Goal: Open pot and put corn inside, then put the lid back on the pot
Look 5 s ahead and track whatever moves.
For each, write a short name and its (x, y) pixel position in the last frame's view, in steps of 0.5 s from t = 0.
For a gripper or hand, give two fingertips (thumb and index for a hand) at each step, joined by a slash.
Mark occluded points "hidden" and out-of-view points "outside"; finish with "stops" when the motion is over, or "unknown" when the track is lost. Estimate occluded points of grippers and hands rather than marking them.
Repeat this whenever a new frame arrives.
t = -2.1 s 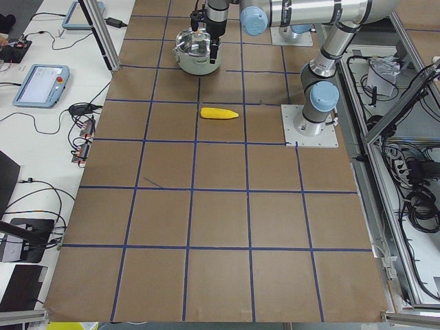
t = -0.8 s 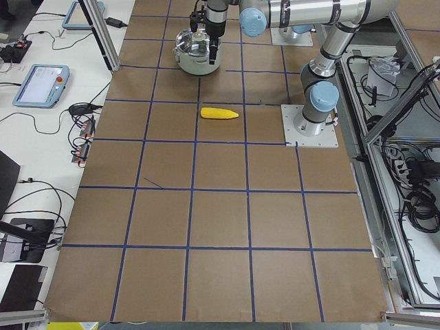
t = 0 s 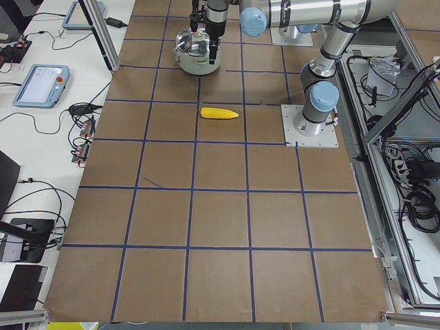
glass pot lid: (197, 41) (197, 41) (197, 41) (197, 41) (197, 41) (197, 41) (197, 40) (197, 40) (195, 38) (194, 36) (192, 26)
robot's right gripper: (195, 20)/(196, 10) (193, 27)/(195, 17) (193, 31)/(196, 21) (196, 36)/(198, 26) (199, 39)/(200, 29) (198, 38)/(199, 29) (197, 38)/(199, 30) (197, 38)/(199, 31) (198, 37)/(199, 32) (196, 36)/(197, 30) (193, 26)/(194, 21)

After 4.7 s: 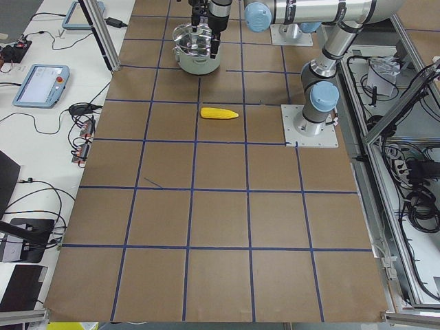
yellow corn cob: (219, 113) (219, 113) (219, 113) (219, 113) (219, 113) (219, 113) (219, 113) (219, 113) (219, 113) (220, 103) (221, 92)
glass pot lid: (194, 36) (191, 19) (191, 7) (199, 4) (207, 1) (211, 0) stops
human hand: outside outside outside outside outside outside outside outside (2, 49)/(6, 46) (6, 46)/(11, 44) (10, 44)/(16, 41)
robot's left gripper: (213, 59)/(214, 44) (214, 60)/(215, 45) (214, 65)/(215, 51) (213, 85)/(215, 72) (211, 99)/(214, 85) (206, 108)/(209, 95) (208, 113)/(211, 100) (211, 117)/(214, 104) (212, 117)/(215, 105) (211, 115)/(213, 110) (213, 111)/(213, 108)
robot's right gripper: (195, 33)/(196, 28) (191, 19)/(192, 14) outside outside outside stops

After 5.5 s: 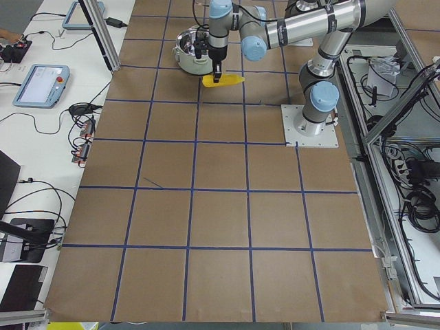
yellow corn cob: (223, 80) (217, 60) (211, 39) (203, 32) (198, 29) (197, 32) (197, 35) (196, 38) (195, 42) (196, 49) (196, 52)
robot's left gripper: (216, 83)/(215, 80) (213, 58)/(212, 56) (205, 43)/(204, 40) (194, 31)/(193, 29) (192, 33)/(191, 31) (192, 37)/(191, 34) (191, 38)/(190, 36) (190, 42)/(190, 40) (190, 46)/(188, 38) (190, 46)/(187, 35) (182, 51)/(182, 39)

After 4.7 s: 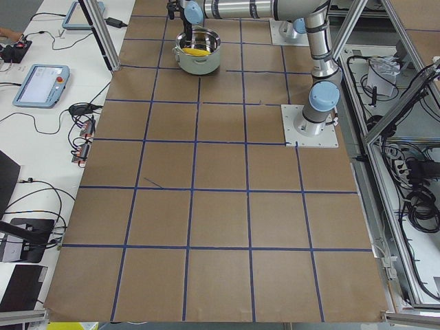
glass pot lid: hidden hidden hidden hidden hidden hidden (190, 28) (194, 35) (196, 39) stops
robot's left gripper: (188, 46)/(185, 35) (179, 57)/(181, 44) (187, 72)/(189, 58) (198, 78)/(198, 64) (197, 78)/(198, 64) (197, 78)/(197, 64) (197, 78)/(198, 64) (196, 77)/(196, 63) (195, 73)/(196, 59) (200, 68)/(201, 54) (201, 67)/(202, 52)
robot's right gripper: outside outside outside outside (201, 6)/(202, 0) (195, 16)/(197, 10) (191, 27)/(192, 22) (193, 33)/(194, 28) (197, 34)/(198, 29) stops

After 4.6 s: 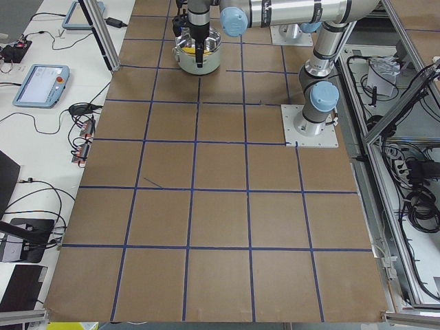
robot's left gripper: (200, 67)/(201, 53) (201, 67)/(202, 53) (201, 66)/(202, 52) (203, 64)/(204, 49) (204, 62)/(205, 48) (204, 59)/(206, 44) stops
robot's right gripper: (197, 36)/(198, 31) (197, 37)/(198, 31) (197, 37)/(198, 31) (197, 37)/(198, 31) (195, 36)/(196, 29) (190, 29)/(192, 19) (190, 2)/outside outside outside outside outside

